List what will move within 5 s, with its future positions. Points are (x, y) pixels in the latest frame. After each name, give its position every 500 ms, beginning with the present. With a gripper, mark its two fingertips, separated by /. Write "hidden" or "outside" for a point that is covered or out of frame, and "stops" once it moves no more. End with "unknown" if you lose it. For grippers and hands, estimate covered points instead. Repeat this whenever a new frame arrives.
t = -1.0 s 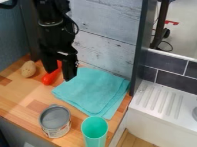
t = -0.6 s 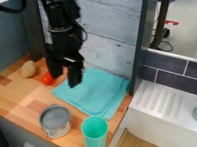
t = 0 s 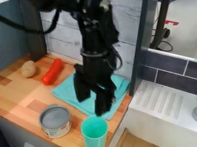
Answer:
mint green plastic cup: (95, 134) (95, 134) (95, 134) (95, 134) (94, 135) (93, 132) (75, 119) (33, 94) (18, 88) (11, 88) (4, 87)
black robot gripper: (83, 100)/(101, 115) (80, 113)/(99, 130) (67, 118)/(85, 135) (67, 118)/(84, 133) (73, 122)/(86, 134) (77, 123)/(84, 129) (61, 111)/(65, 114) (16, 87)/(20, 89) outside outside outside

